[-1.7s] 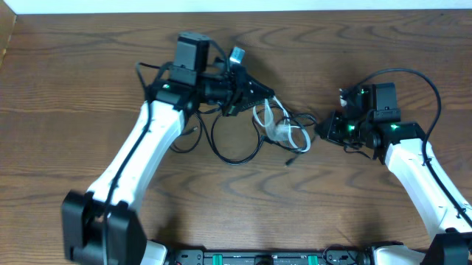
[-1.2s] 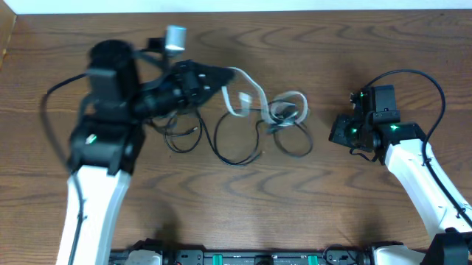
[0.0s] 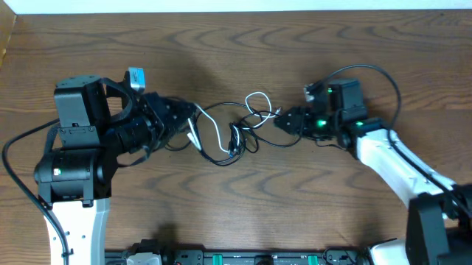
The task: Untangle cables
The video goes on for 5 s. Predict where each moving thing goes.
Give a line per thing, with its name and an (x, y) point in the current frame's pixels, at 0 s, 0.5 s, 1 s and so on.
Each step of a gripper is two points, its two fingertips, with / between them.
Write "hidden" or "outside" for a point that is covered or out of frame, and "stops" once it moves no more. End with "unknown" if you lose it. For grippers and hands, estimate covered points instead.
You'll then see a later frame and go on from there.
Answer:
white cable: (232, 124) (227, 115) (222, 106) (216, 99) (210, 96) (204, 95) (198, 94) (186, 110) (183, 131) (229, 135) (260, 139)
black cable: (227, 134) (222, 135) (218, 136) (215, 136) (220, 131) (247, 132) (273, 132) (284, 133) stops
robot's left gripper: (193, 107)/(194, 106) (199, 67)/(199, 66) (188, 38)/(188, 37) (157, 41)/(157, 40) (116, 51)/(116, 50) (92, 57)/(92, 56) (70, 61)/(70, 60) outside (34, 133)/(33, 131) (154, 130)/(155, 129) (234, 144)/(237, 143)
robot's right gripper: (275, 121)/(287, 125) (239, 131)/(250, 129) (234, 143)/(248, 139) (261, 132)/(278, 134) (287, 121)/(306, 127) (329, 118)/(350, 128) (370, 124)/(391, 138) (370, 125)/(392, 138) (370, 124)/(392, 138) (366, 120)/(387, 134) (360, 117)/(381, 131)

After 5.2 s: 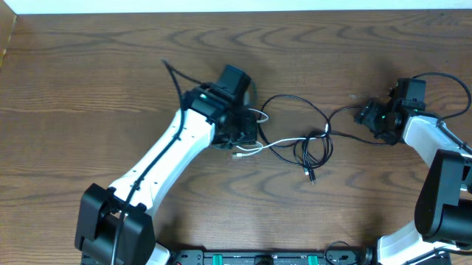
white cable: (269, 140) (267, 147) (265, 151) (265, 148) (265, 142) (265, 135) (247, 127) (242, 136) (250, 146) (240, 149) (226, 147)
black cable: (288, 133) (288, 133) (288, 133) (288, 132) (289, 130) (291, 128) (277, 122) (265, 130) (261, 140) (257, 140) (249, 140)
robot's left gripper: (243, 140)/(257, 138) (262, 137)/(285, 147) (264, 131)/(287, 149) (273, 133)/(290, 152) (279, 143)/(280, 144) (281, 113)/(282, 114) (195, 92)/(196, 92) (230, 109)/(231, 109) (257, 122)/(258, 123) (220, 132)/(222, 132) (203, 122)/(204, 122)
robot's right gripper: (356, 116)/(376, 129) (354, 115)/(373, 129) (353, 115)/(373, 129) (353, 115)/(373, 129) (353, 115)/(373, 129) (353, 115)/(371, 129) (352, 115)/(370, 129) (324, 123)/(342, 132) (296, 129)/(307, 128) (272, 145)/(294, 144) (249, 158)/(273, 149)

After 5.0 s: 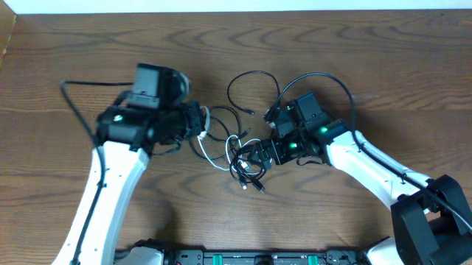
white cable: (226, 147) (226, 143) (228, 145) (230, 146) (230, 147) (221, 141) (235, 138) (257, 132) (276, 114) (292, 74) (319, 79)
black cable: (249, 140) (247, 140) (250, 139) (253, 139) (254, 138) (252, 139) (256, 142) (265, 146) (271, 148) stops
robot's left gripper: (203, 122)/(204, 122) (194, 115)/(195, 114) (193, 119)/(194, 118) (214, 108)/(214, 107) (221, 105)/(221, 104) (192, 94)/(192, 92) (172, 124)/(183, 99) (168, 135)/(193, 120) (180, 136)/(208, 129) (183, 140)/(210, 131) (184, 149)/(211, 140)
robot's right gripper: (249, 158)/(273, 149) (239, 135)/(260, 115) (226, 162)/(244, 139) (216, 174)/(236, 143) (218, 150)/(222, 145) (216, 138)/(216, 138) (234, 113)/(234, 113) (251, 96)/(251, 96) (266, 56)/(266, 56) outside outside

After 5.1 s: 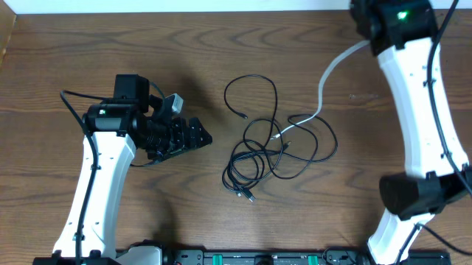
white cable: (325, 82) (359, 108) (369, 126) (367, 131) (367, 131) (367, 132) (367, 135) stops
robot's right gripper: outside (450, 63)/(450, 63) (429, 78)/(466, 96) (384, 89)/(410, 102) (350, 114)/(369, 123) (346, 140)/(359, 149) (338, 146)/(348, 158) (343, 157)/(344, 159) (355, 140)/(355, 140) (356, 126)/(380, 157) (349, 167)/(358, 191)

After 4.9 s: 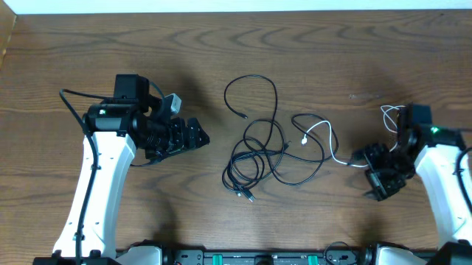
white cable: (367, 138) (367, 138) (365, 136) (363, 133) (363, 133) (363, 133) (363, 133) (363, 133) (356, 128) (371, 120) (385, 119)
robot's right gripper: (350, 165)/(363, 191) (348, 159)/(351, 183) (351, 162)/(351, 162) (384, 125)/(384, 125) (356, 146)/(378, 179) (349, 148)/(357, 182) (348, 150)/(353, 181) (347, 150)/(353, 177) (351, 147)/(351, 147) (392, 113)/(392, 113) (413, 119)/(413, 119)

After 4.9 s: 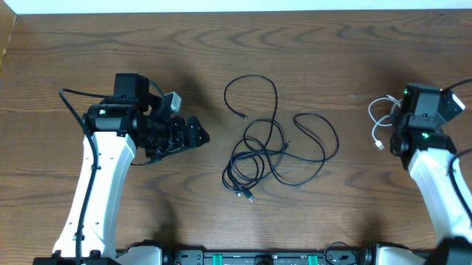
white cable: (386, 120) (384, 115) (406, 115) (427, 116) (440, 116) stops
robot's right gripper: (419, 118)/(419, 118) (397, 129)/(397, 129) (440, 126)/(441, 127) (444, 108)/(463, 139) (460, 92)/outside stops

